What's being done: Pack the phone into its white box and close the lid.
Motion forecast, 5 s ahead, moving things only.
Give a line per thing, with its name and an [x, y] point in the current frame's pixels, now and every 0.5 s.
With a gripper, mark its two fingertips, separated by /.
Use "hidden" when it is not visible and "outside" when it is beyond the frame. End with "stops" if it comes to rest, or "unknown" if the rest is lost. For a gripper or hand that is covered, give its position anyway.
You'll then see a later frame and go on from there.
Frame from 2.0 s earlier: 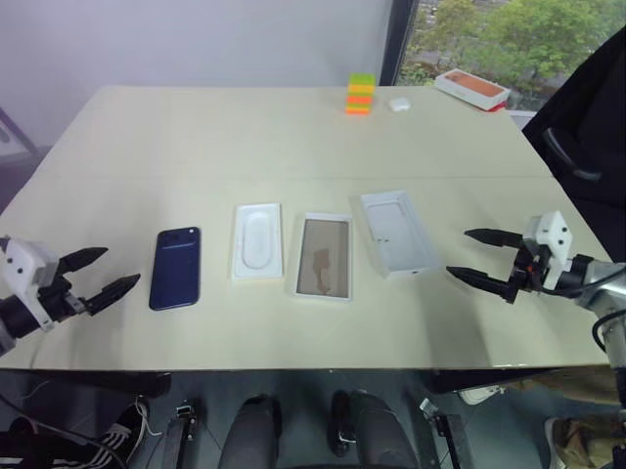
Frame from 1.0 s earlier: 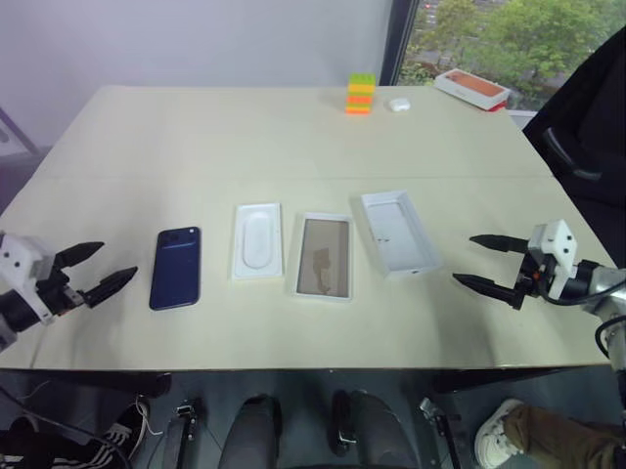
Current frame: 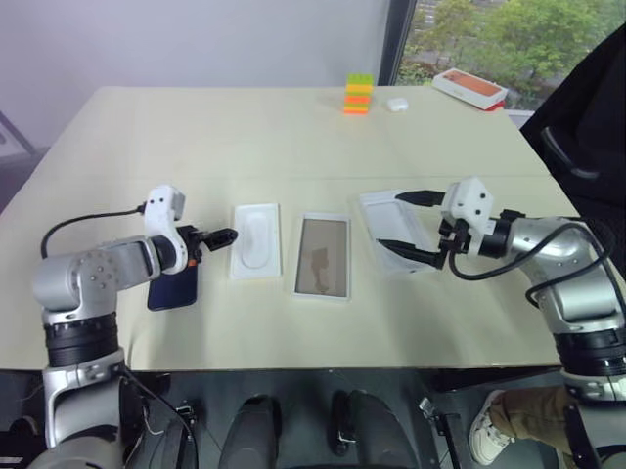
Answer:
white insert tray: [257, 240] [257, 240] [260, 240] [264, 241] [262, 242] [251, 233] [248, 232] [250, 229] [265, 222] [271, 229] [288, 247]
white box base with brown interior: [324, 257] [324, 257] [324, 257] [324, 257] [324, 257] [324, 257] [324, 256] [324, 250] [304, 257] stops
left gripper: [236, 232]/[238, 235] [255, 235]/[251, 241] [255, 239]/[253, 243] [253, 243]/[251, 245] [249, 241]/[247, 244] [237, 232]/[235, 235] [235, 230]/[233, 233] [238, 228]/[236, 231] [251, 221]/[249, 224] [257, 227]/[255, 230] [274, 244]/[272, 248]
right gripper: [394, 196]/[377, 240] [391, 197]/[373, 241] [392, 196]/[373, 240] [392, 196]/[372, 240] [380, 211]/[363, 255] [337, 255]/[327, 299] [320, 272]/[314, 301] [319, 286]/[317, 292] [303, 294]/[300, 300] [307, 258]/[303, 284] [362, 238]/[356, 261]

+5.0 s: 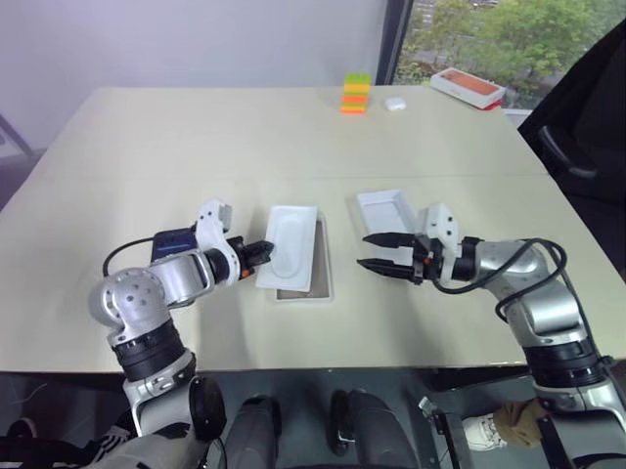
white insert tray: [288, 247] [292, 252] [294, 258] [289, 258] [291, 258] [293, 258] [301, 257] stops
left gripper: [274, 244]/[272, 248] [279, 250]/[278, 263] [288, 243]/[283, 251] [250, 226]/[257, 228] [225, 234]/[238, 247] [220, 237]/[233, 252] [227, 240]/[239, 254] [227, 238]/[239, 252] [217, 237]/[232, 250] [179, 237]/[201, 245] [153, 243]/[175, 249]
right gripper: [362, 238]/[356, 261] [354, 236]/[348, 259] [353, 232]/[347, 255] [340, 234]/[335, 244] [295, 249]/[294, 251] [293, 257]/[293, 260] [298, 257]/[298, 260] [294, 251]/[294, 253] [292, 246]/[292, 249] [282, 233]/[282, 236] [273, 229]/[272, 232]

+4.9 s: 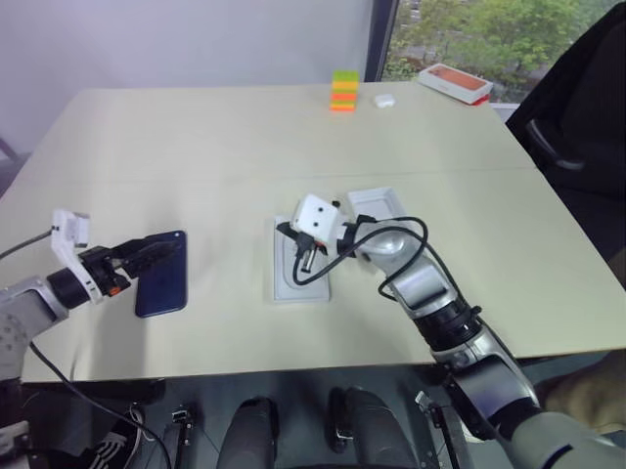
dark blue phone: [162, 273] [167, 271] [171, 270] [179, 268] [186, 266] [197, 265] [198, 265] [199, 265] [201, 265] [198, 264] [196, 262]
white insert tray: [301, 257] [301, 257] [301, 257] [297, 257] [291, 258] [287, 261] stops
white box base with brown interior: [301, 258] [301, 258] [301, 258] [297, 258] [291, 259] [287, 262] stops
left gripper: [153, 240]/[177, 246] [156, 253]/[166, 260] [159, 266]/[155, 274] [166, 252]/[158, 262] [182, 245]/[169, 257] [195, 255]/[182, 265] [196, 255]/[183, 265] [200, 259]/[189, 268] [203, 264]/[196, 272] stops
right gripper: [277, 226]/[276, 229] [259, 242]/[258, 245] [241, 258]/[241, 261] [230, 260]/[230, 263] [221, 264]/[221, 267] [217, 262]/[217, 265] [217, 263]/[217, 266] [219, 263]/[219, 266] [221, 263]/[221, 266] [220, 248]/[220, 251] [219, 230]/[219, 233]

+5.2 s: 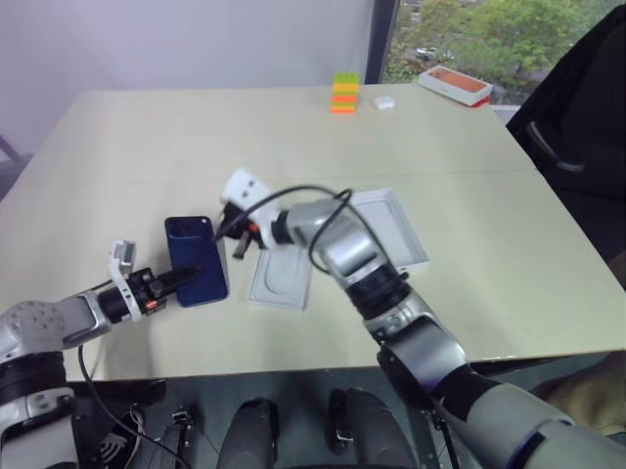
dark blue phone: [196, 261] [223, 257] [259, 254] [274, 256] [277, 261] [272, 252] [277, 256] [284, 258] stops
left gripper: [202, 270]/[199, 274] [230, 266]/[226, 270] [265, 263]/[260, 267] [279, 265]/[274, 268] [281, 269]/[276, 272] [276, 260]/[272, 263] [283, 260]/[275, 266] [290, 247]/[274, 260] [263, 239]/[257, 250] [223, 224]/[240, 236] [223, 226]/[234, 236]
right gripper: [219, 223]/[219, 226] [268, 217]/[265, 237] [330, 225]/[324, 266] [352, 224]/[344, 274] [348, 226]/[338, 274] [346, 226]/[336, 273] [345, 225]/[335, 272] [342, 226]/[331, 272] [338, 222]/[325, 267] [317, 214]/[306, 247] [307, 227]/[304, 236]

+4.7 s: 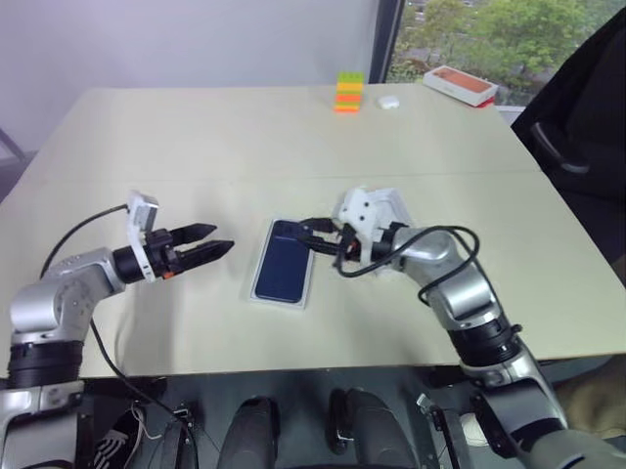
dark blue phone: [285, 260] [283, 261] [285, 260] [306, 265] [327, 270] [323, 270] stops
white insert tray: [285, 262] [283, 262] [285, 262] [306, 266] [328, 271] [324, 271] stops
white box base with brown interior: [285, 263] [283, 263] [285, 263] [306, 267] [328, 272] [324, 271] stops
left gripper: [217, 227]/[235, 242] [227, 226]/[234, 232] [251, 238]/[253, 240] [273, 250]/[275, 252] [295, 261]/[296, 263] [292, 256]/[293, 258] [291, 252]/[291, 255] [281, 248]/[282, 251] [242, 239]/[253, 253] [220, 232]/[238, 255] [219, 228]/[238, 255]
right gripper: [298, 223]/[294, 237] [312, 229]/[311, 235] [326, 238]/[325, 241] [336, 241]/[335, 244] [345, 243]/[345, 246] [344, 246]/[344, 249] [345, 252]/[345, 255] [352, 251]/[352, 254] [368, 231]/[357, 245] [374, 221]/[353, 240] [369, 224]/[346, 239]

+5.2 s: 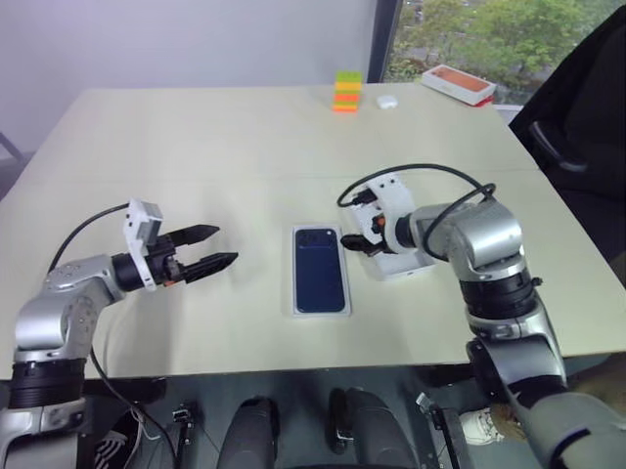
white box lid: [389, 234] [389, 234] [389, 234] [389, 234] [394, 231] [393, 220] [303, 161] [282, 221] [267, 247] [273, 255] [291, 255]
left gripper: [220, 228]/[239, 254] [227, 229]/[247, 254] [229, 228]/[250, 252] [232, 228]/[251, 251] [233, 228]/[254, 252] [234, 228]/[254, 250] [221, 216]/[242, 236] [206, 201]/[226, 219] [218, 212]/[235, 228] [253, 240]/[255, 243] [280, 248]/[282, 250]
right gripper: [366, 226]/[340, 240] [376, 229]/[352, 238] [374, 231]/[348, 240] [372, 236]/[347, 245] [374, 237]/[366, 240] [372, 228]/[368, 230] [292, 165]/[289, 160] [280, 212]/[275, 206] [267, 235]/[262, 229] [271, 246]/[266, 240] [308, 212]/[302, 205]

